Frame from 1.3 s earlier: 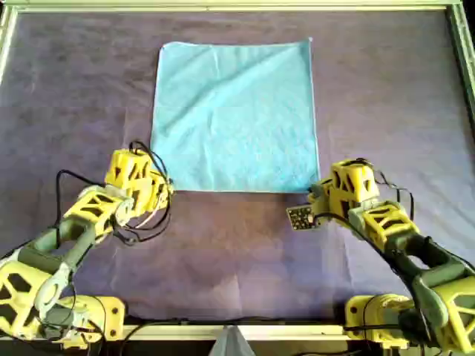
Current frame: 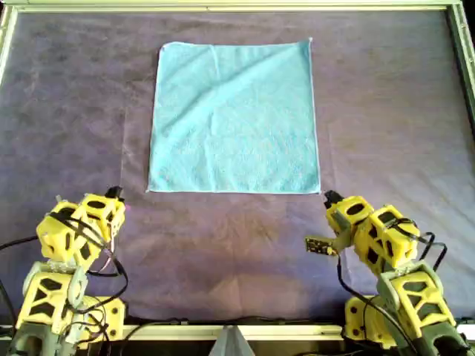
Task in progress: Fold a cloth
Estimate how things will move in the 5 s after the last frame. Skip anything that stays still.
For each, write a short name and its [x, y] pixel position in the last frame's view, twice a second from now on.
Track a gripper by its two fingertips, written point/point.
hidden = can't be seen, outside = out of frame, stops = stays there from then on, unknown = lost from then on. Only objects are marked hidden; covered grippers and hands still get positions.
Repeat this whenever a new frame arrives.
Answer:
light blue cloth: [235, 119] [235, 119] [235, 119] [235, 119] [235, 119] [235, 119] [235, 119] [235, 120] [234, 124] [233, 133] [232, 128]
left gripper: [117, 187]/[122, 190] [128, 187]/[134, 191] [139, 187]/[146, 192] [150, 187]/[158, 193] [152, 184]/[161, 189] [154, 180]/[164, 186] [155, 179]/[164, 185] [156, 181]/[162, 185] [157, 188]/[160, 191] [157, 193]/[160, 197] [160, 177]/[163, 180]
right gripper: [325, 194]/[330, 191] [320, 193]/[327, 189] [316, 193]/[323, 188] [311, 193]/[319, 186] [309, 190]/[318, 183] [307, 187]/[316, 180] [306, 185]/[314, 180] [308, 185]/[313, 181] [311, 186]/[314, 183] [315, 199]/[318, 196] [315, 171]/[318, 168]

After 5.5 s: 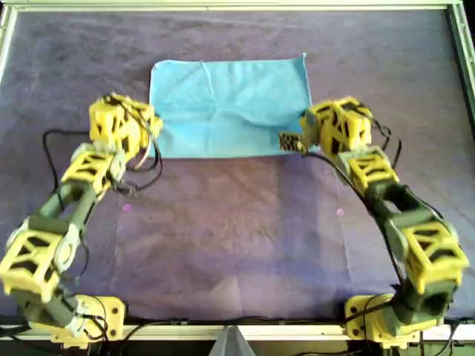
light blue cloth: [232, 109] [232, 101] stops
left gripper: [157, 116]/[160, 119] [157, 85]/[160, 88] [156, 79]/[160, 82] [148, 70]/[156, 75] [95, 95]/[108, 105] [87, 141]/[100, 150] [100, 166]/[111, 176] [113, 164]/[122, 172] [131, 153]/[140, 160] [149, 133]/[158, 142] [154, 123]/[162, 131]
right gripper: [301, 117]/[304, 114] [301, 75]/[305, 71] [305, 73]/[310, 69] [310, 73]/[318, 65] [366, 89]/[375, 81] [373, 156]/[382, 146] [361, 189]/[369, 178] [353, 180]/[361, 168] [331, 161]/[337, 149] [306, 138]/[312, 128] [301, 126]/[308, 117]

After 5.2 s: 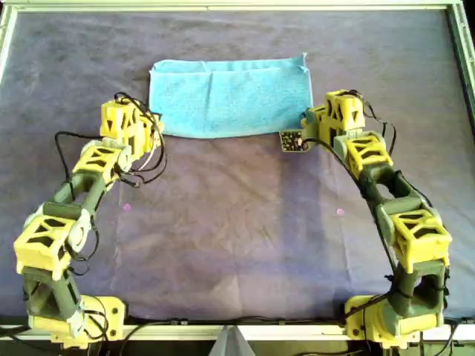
light blue cloth: [232, 99] [231, 99] [231, 102] [232, 117] [235, 141] [228, 158] [227, 162] stops
left gripper: [155, 120]/[163, 129] [156, 124]/[161, 130] [156, 129]/[159, 132] [155, 143]/[158, 146] [155, 167]/[158, 170] [147, 185]/[151, 188] [140, 184]/[145, 190] [125, 181]/[132, 190] [103, 177]/[109, 188] [98, 177]/[104, 187] [98, 177]/[104, 187]
right gripper: [301, 123]/[307, 115] [303, 123]/[307, 118] [305, 125]/[308, 122] [311, 141]/[314, 139] [315, 169]/[318, 166] [307, 188]/[311, 185] [307, 192]/[311, 184] [320, 198]/[326, 189] [327, 212]/[332, 203] [320, 211]/[326, 199] [307, 199]/[315, 188]

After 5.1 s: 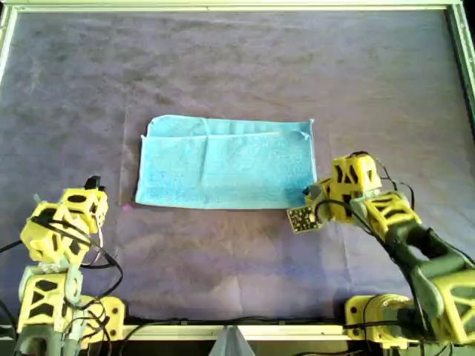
light blue cloth: [227, 164] [226, 163] [219, 161] [198, 158] [187, 159] [183, 161] stops
right gripper: [304, 197]/[312, 186] [303, 187]/[306, 182] [286, 167]/[289, 163] [208, 159]/[211, 156] [167, 160]/[169, 155] [152, 168]/[154, 161] [207, 149]/[210, 140] [280, 126]/[284, 116] [358, 110]/[362, 102] [384, 144]/[391, 136] [376, 155]/[383, 148]

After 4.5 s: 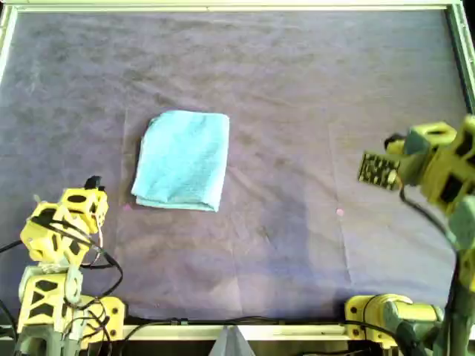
right gripper: [384, 144]/[391, 136] [376, 155]/[383, 148] [368, 165]/[375, 160] [359, 176]/[367, 172] stops

